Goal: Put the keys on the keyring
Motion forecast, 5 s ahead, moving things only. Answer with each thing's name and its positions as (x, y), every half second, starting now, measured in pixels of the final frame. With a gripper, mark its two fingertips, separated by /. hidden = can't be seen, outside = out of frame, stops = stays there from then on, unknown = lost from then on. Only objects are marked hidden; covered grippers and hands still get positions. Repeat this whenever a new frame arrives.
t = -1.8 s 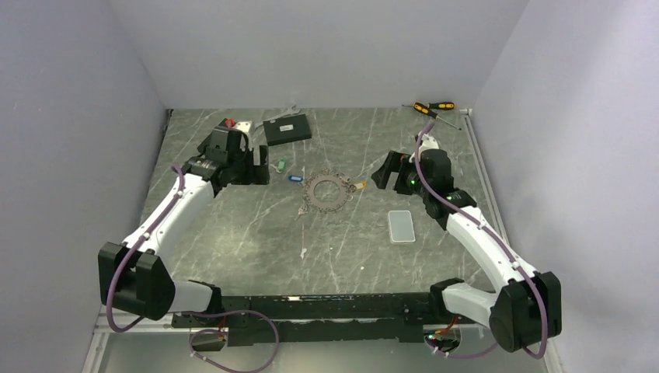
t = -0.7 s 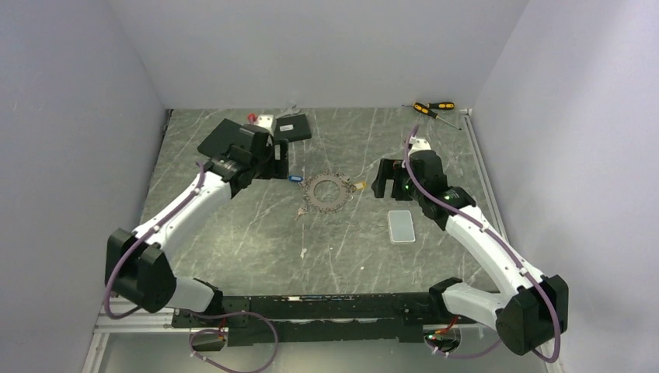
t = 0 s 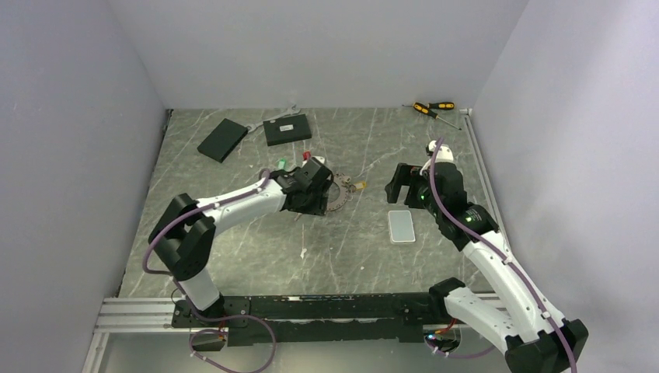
robot's left gripper: (304, 209)/(322, 212) (315, 212)/(325, 212) (316, 212)/(323, 211) (316, 210)/(322, 209) (316, 208)/(320, 207) (315, 206)/(318, 206) (316, 205)/(318, 205) (317, 204)/(318, 204) (316, 204)/(317, 204) (317, 203)/(317, 203) (312, 199)/(312, 199)
robot's right gripper: (387, 187)/(417, 190) (387, 189)/(417, 192) (385, 190)/(415, 193) (389, 175)/(418, 183) (430, 119)/(442, 150) (426, 114)/(435, 147) (423, 116)/(430, 148) (431, 117)/(437, 149) (443, 117)/(445, 149) (440, 117)/(443, 150) (442, 124)/(448, 155)

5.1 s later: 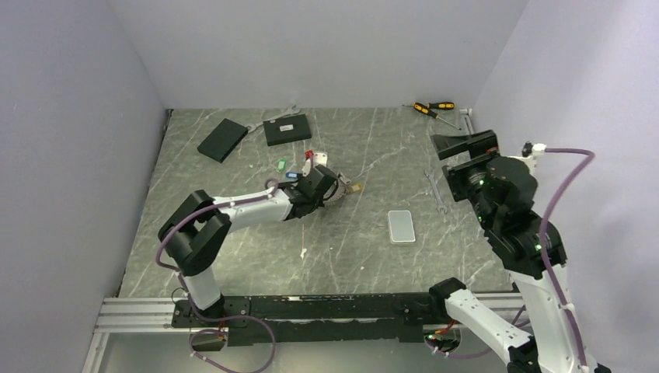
large metal keyring with keys: (327, 191) (323, 199) (321, 201) (325, 200) (337, 212) (334, 216) (338, 216) stops
robot's left gripper: (313, 195)/(313, 195) (320, 182)/(320, 182) (324, 177)/(324, 177) (326, 176)/(326, 176) (339, 185)/(339, 185) (342, 202)/(342, 202) (346, 198)/(346, 198) (350, 195)/(350, 195) stops
robot's right gripper: (434, 135)/(445, 165) (404, 161)/(428, 173) (380, 172)/(405, 168) (369, 190)/(390, 175) (367, 207)/(381, 183) (361, 212)/(371, 186) (357, 209)/(365, 182) (355, 200)/(357, 193) (350, 200)/(350, 198) stops

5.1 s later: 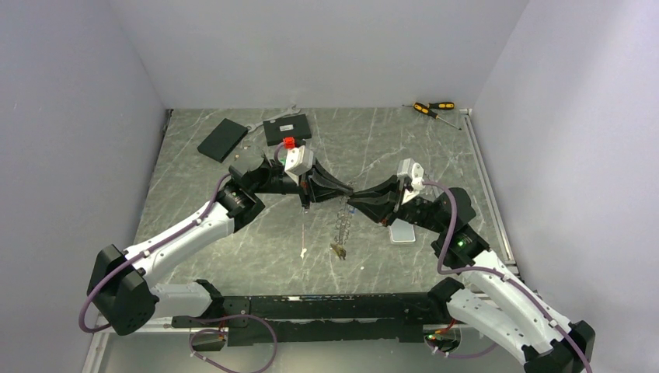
robot's left gripper: (352, 192)/(352, 192) (352, 194)/(352, 194) (352, 195)/(352, 195) (352, 194)/(352, 194) (352, 192)/(352, 192) (352, 191)/(352, 191) (352, 191)/(352, 191) (353, 190)/(353, 190) (353, 188)/(353, 195) (345, 184)/(345, 203) (338, 187)/(338, 200)

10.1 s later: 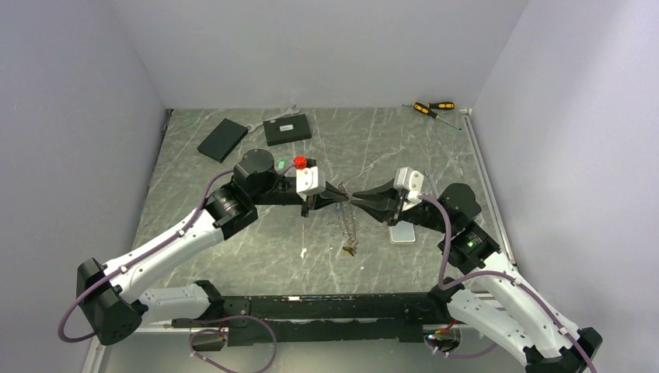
large metal keyring with keys: (346, 217) (347, 214) (346, 216) (347, 216) (347, 218) (348, 218) (347, 218) (348, 218) (357, 219) (360, 219) (362, 223)
robot's left gripper: (348, 198)/(348, 198) (348, 197)/(348, 197) (348, 198)/(348, 198) (349, 198)/(349, 198) (349, 198)/(349, 198) (349, 198)/(349, 198) (349, 198)/(349, 198) (345, 177)/(349, 213) (313, 174)/(327, 203) (286, 158)/(304, 162) (273, 168)/(288, 167)
robot's right gripper: (351, 200)/(352, 194) (353, 198)/(356, 191) (353, 198)/(355, 192) (351, 198)/(353, 193) (351, 198)/(352, 195) (350, 200)/(351, 194) (350, 199)/(351, 196) (352, 201)/(352, 200) (363, 202)/(363, 201) (365, 201)/(365, 201) (371, 206)/(371, 205)

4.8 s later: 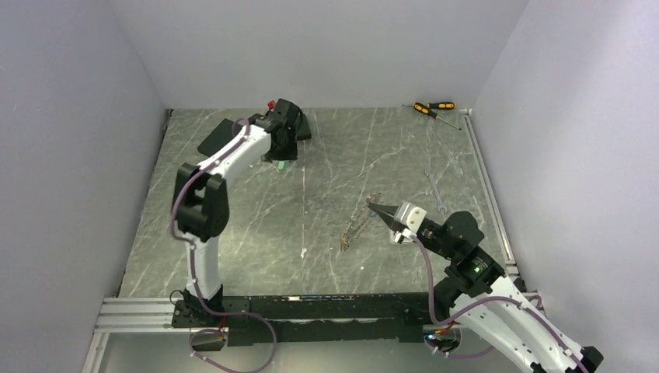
large metal keyring with keys: (359, 219) (369, 229) (368, 225) (366, 229) (364, 230) (363, 229) (358, 229) (352, 228) (337, 232) (326, 228) (325, 218)
key with green tag: (280, 166) (280, 166) (280, 166) (280, 167) (279, 168) (279, 174) (286, 178) (296, 166) (311, 169) (312, 169) (309, 173)
robot's left gripper: (273, 161)/(290, 160) (274, 170)/(286, 169) (279, 170)/(288, 170) (282, 169)/(287, 168) (282, 168)/(282, 168) (280, 176)/(280, 176) (287, 165)/(287, 165) (294, 159)/(294, 159) (308, 160)/(308, 160) stops
robot's right gripper: (368, 204)/(368, 204) (373, 208)/(373, 208) (373, 210)/(373, 210) (372, 211)/(372, 211) (370, 213)/(371, 212) (369, 212)/(369, 212) (367, 212)/(367, 212) (360, 207)/(360, 207) (342, 216)/(342, 216) (328, 210)/(328, 209) (327, 195)/(327, 195)

